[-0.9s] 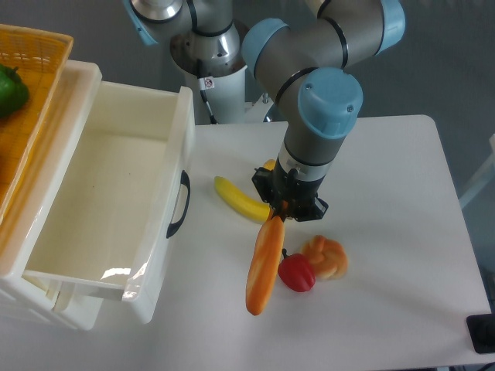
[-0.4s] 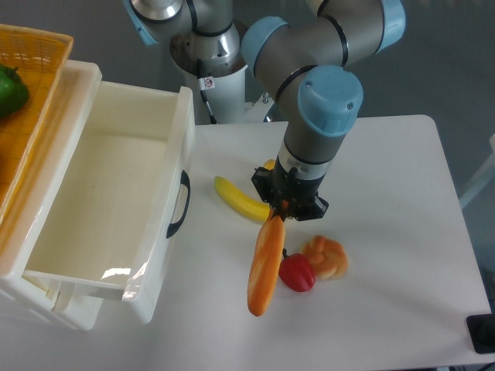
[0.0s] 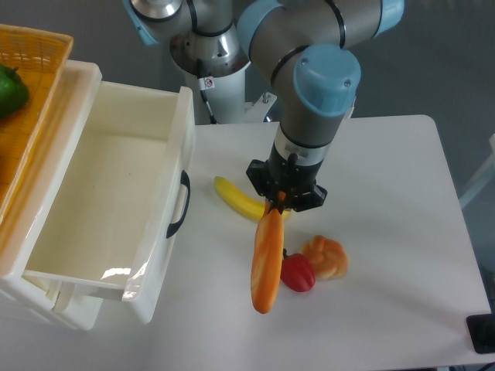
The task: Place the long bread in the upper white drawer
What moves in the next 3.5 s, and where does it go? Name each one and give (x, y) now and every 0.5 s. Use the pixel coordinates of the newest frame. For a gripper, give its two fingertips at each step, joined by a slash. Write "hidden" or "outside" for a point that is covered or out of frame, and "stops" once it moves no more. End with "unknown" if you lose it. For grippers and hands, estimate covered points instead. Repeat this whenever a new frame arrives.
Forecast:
long bread: (268, 257) (249, 237) (190, 207) (125, 187) (128, 196) (131, 206) stops
black two-finger gripper: (270, 207)/(281, 213) (247, 185)/(258, 191) (189, 155)/(200, 161) (130, 133)/(141, 139) (120, 133)/(146, 146) (110, 132)/(151, 152) (153, 146)/(208, 169) (214, 160)/(267, 183)

